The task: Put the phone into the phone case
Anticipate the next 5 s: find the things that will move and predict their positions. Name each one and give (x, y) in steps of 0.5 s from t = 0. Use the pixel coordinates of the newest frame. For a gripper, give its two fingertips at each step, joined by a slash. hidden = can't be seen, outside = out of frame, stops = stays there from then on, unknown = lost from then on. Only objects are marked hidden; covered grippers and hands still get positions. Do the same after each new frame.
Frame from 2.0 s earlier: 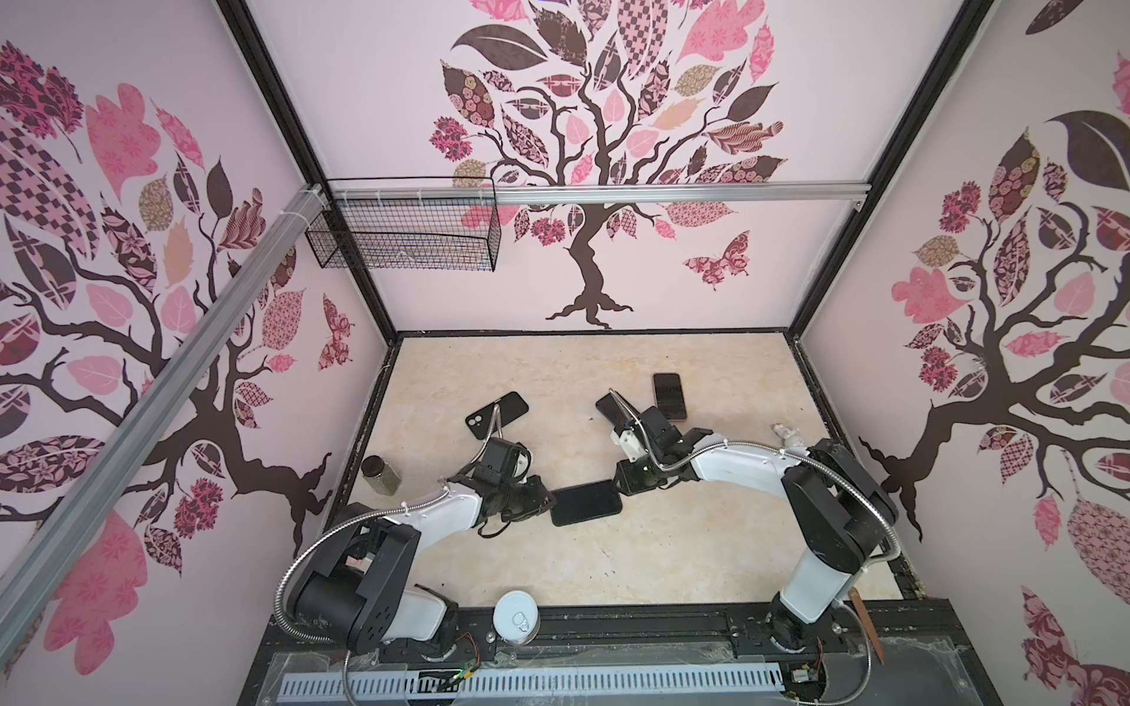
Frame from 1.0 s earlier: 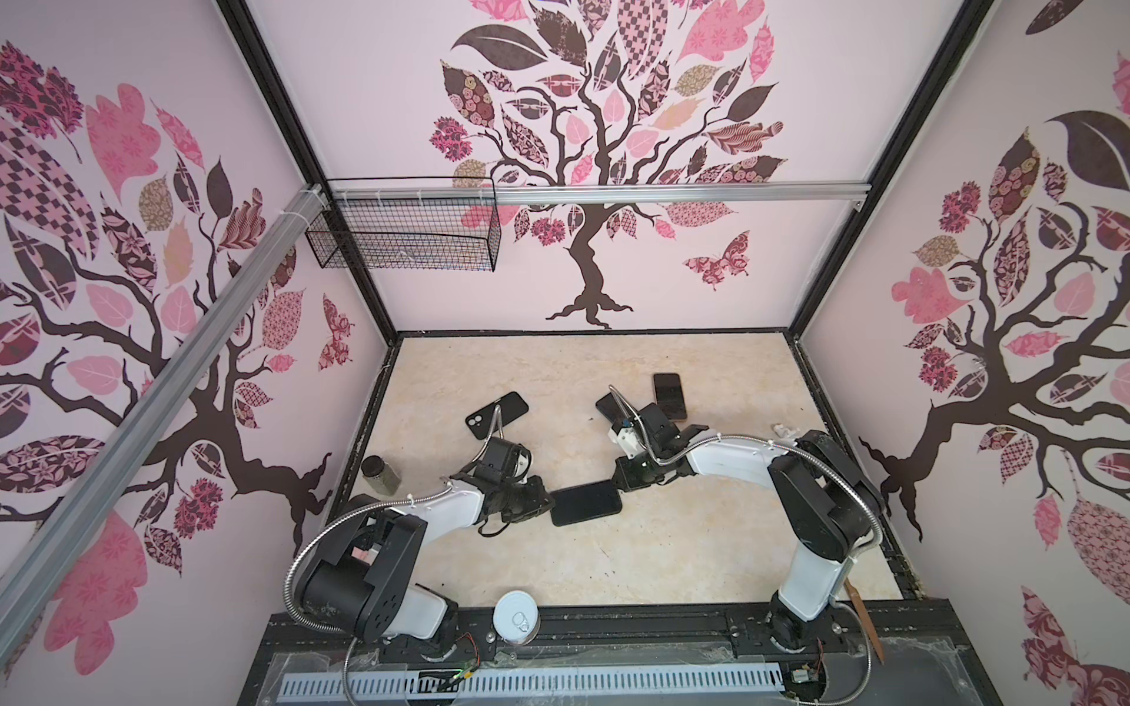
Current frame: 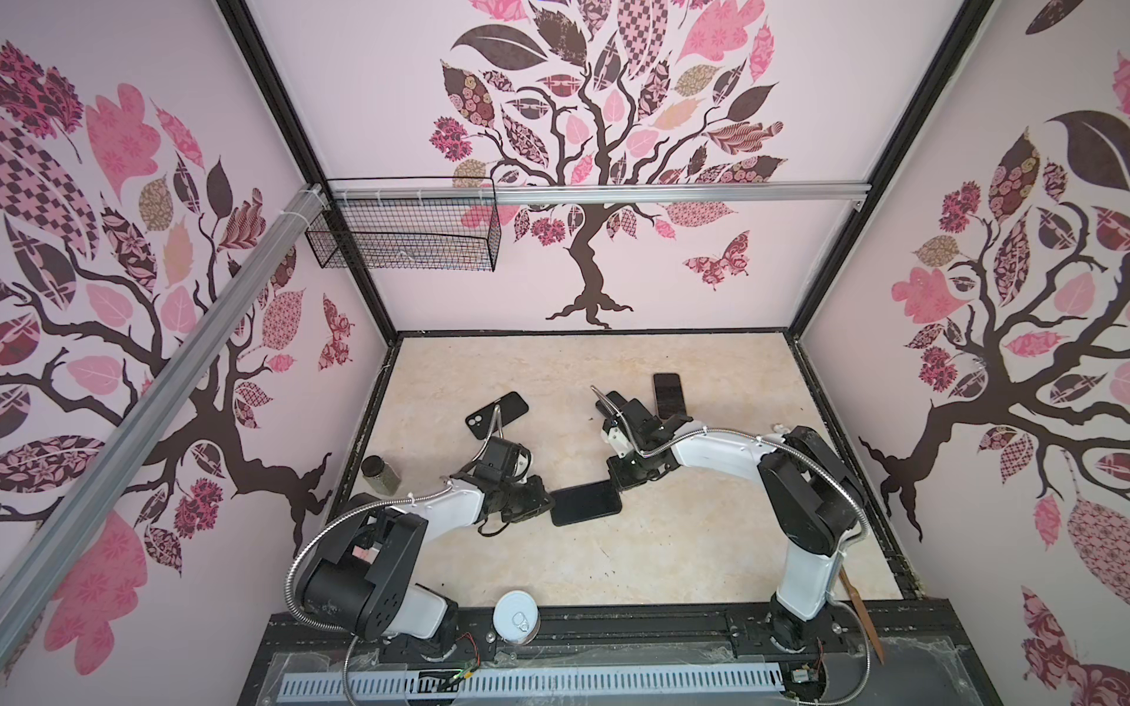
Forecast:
black smartphone: (584, 501) (584, 501) (584, 501) (584, 501) (584, 501) (586, 501) (589, 500) (601, 499) stops
black phone case: (584, 503) (584, 503) (584, 503) (584, 503) (584, 503) (586, 503) (589, 502) (601, 501) stops
left gripper: (553, 499)/(549, 507) (553, 499)/(549, 507) (553, 499)/(549, 507) (553, 499)/(549, 507) (553, 499)/(549, 507) (554, 499)/(550, 507) (561, 492)/(557, 499) (575, 487)/(571, 494) stops
right gripper: (611, 482)/(616, 489) (609, 482)/(614, 489) (607, 482)/(613, 489) (604, 484)/(611, 491) (604, 487)/(611, 494) (615, 495)/(621, 502) (625, 499)/(630, 506) (632, 504)/(637, 511) (639, 487)/(644, 494) stops

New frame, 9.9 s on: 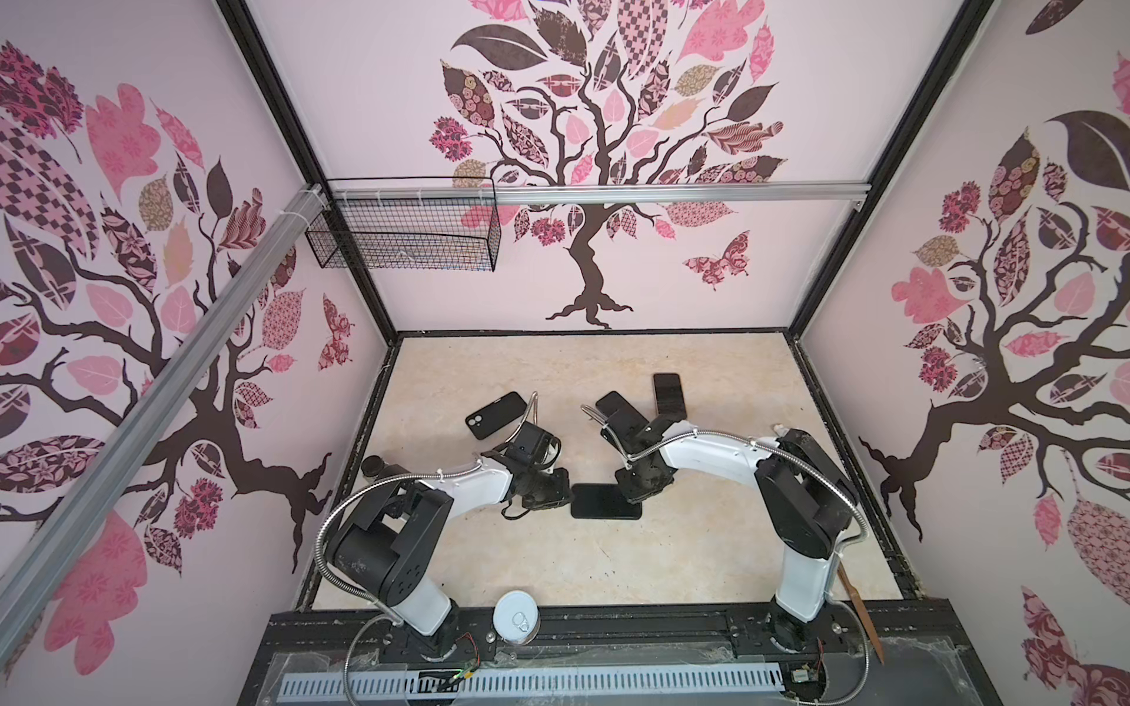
left gripper: (574, 494)/(570, 501) (572, 494)/(568, 501) (571, 495)/(568, 502) (574, 496)/(570, 503) (576, 496)/(572, 503) (576, 494)/(572, 501) (575, 493)/(571, 500) (569, 484)/(567, 493) (560, 476)/(558, 487) (534, 471)/(534, 488) (513, 468)/(514, 490)
right gripper: (623, 494)/(630, 501) (626, 491)/(633, 498) (628, 487)/(635, 494) (632, 482)/(637, 489) (636, 482)/(641, 489) (636, 482)/(641, 489) (628, 482)/(634, 489) (626, 485)/(633, 492) (623, 490)/(632, 497) (613, 502)/(630, 509) (607, 513)/(629, 519)

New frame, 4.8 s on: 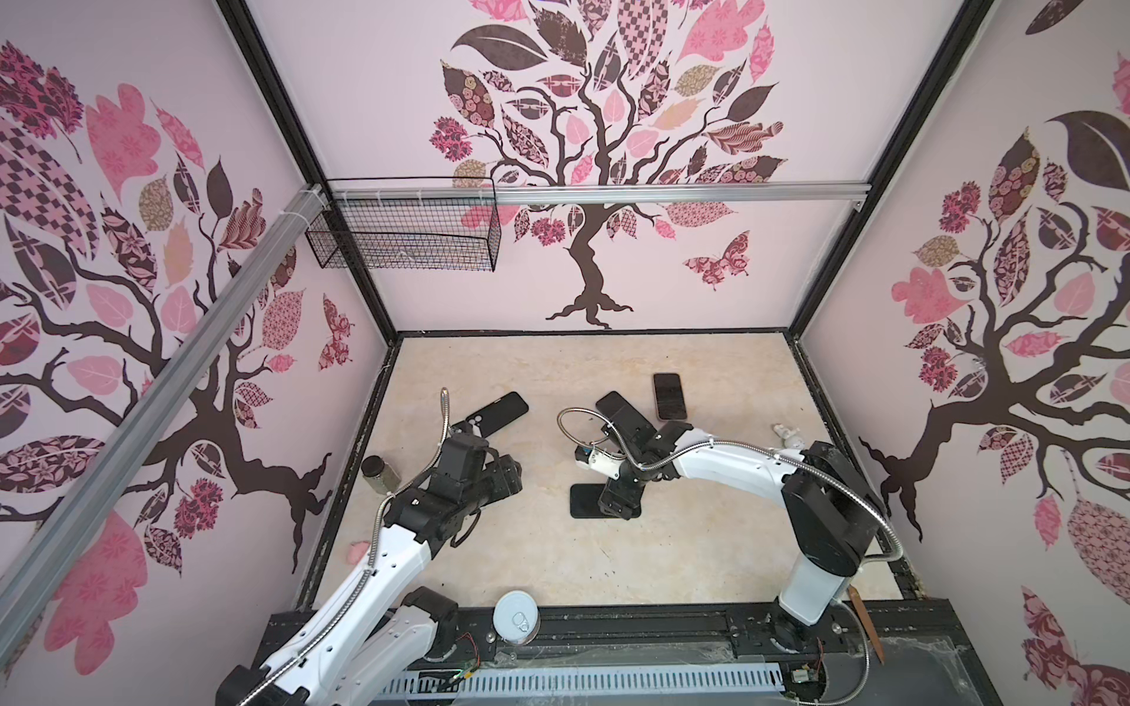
black smartphone: (606, 499) (605, 499) (603, 495) (615, 479) (660, 433) (698, 393) stops
black phone case: (606, 501) (605, 501) (603, 497) (615, 480) (660, 435) (698, 395) stops
left gripper: (519, 468)/(519, 489) (506, 468)/(508, 491) (504, 469)/(506, 493) (506, 470)/(508, 494) (508, 468)/(510, 492) (508, 469)/(510, 495) (507, 469)/(509, 495) (507, 465)/(511, 491) (505, 459)/(511, 483) (498, 436)/(503, 451) (490, 426)/(496, 436)
right gripper: (607, 510)/(629, 517) (605, 515)/(630, 520) (599, 509)/(626, 517) (604, 486)/(630, 495) (645, 439)/(673, 443) (683, 400)/(714, 401) (690, 393)/(720, 395) (687, 397)/(722, 401) (685, 398)/(720, 406) (688, 407)/(692, 428) (661, 442)/(673, 465)

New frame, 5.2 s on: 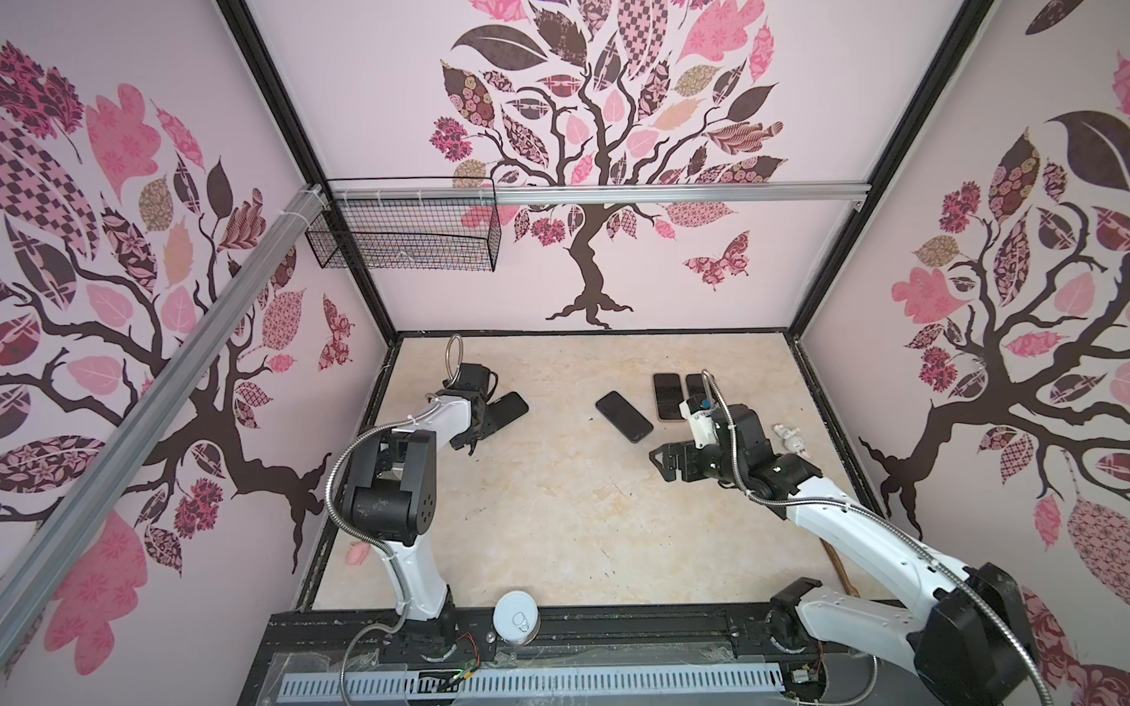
black case with camera cutout: (498, 415) (510, 420) (523, 425) (535, 431) (568, 478) (584, 508) stops
left gripper: (487, 422)/(493, 431) (498, 424)/(502, 435) (509, 427)/(511, 439) (519, 429)/(521, 443) (553, 475)/(552, 489) (569, 505)/(567, 521) (567, 507)/(565, 524) (554, 496)/(549, 517) (541, 498)/(538, 518) stops
right gripper: (650, 455)/(666, 480) (651, 457)/(667, 482) (652, 459)/(668, 484) (653, 461)/(669, 485) (653, 461)/(669, 487) (652, 464)/(667, 489) (646, 459)/(662, 482) (625, 431)/(641, 452) (623, 415)/(639, 436) (619, 407)/(637, 426) (616, 408)/(637, 424)

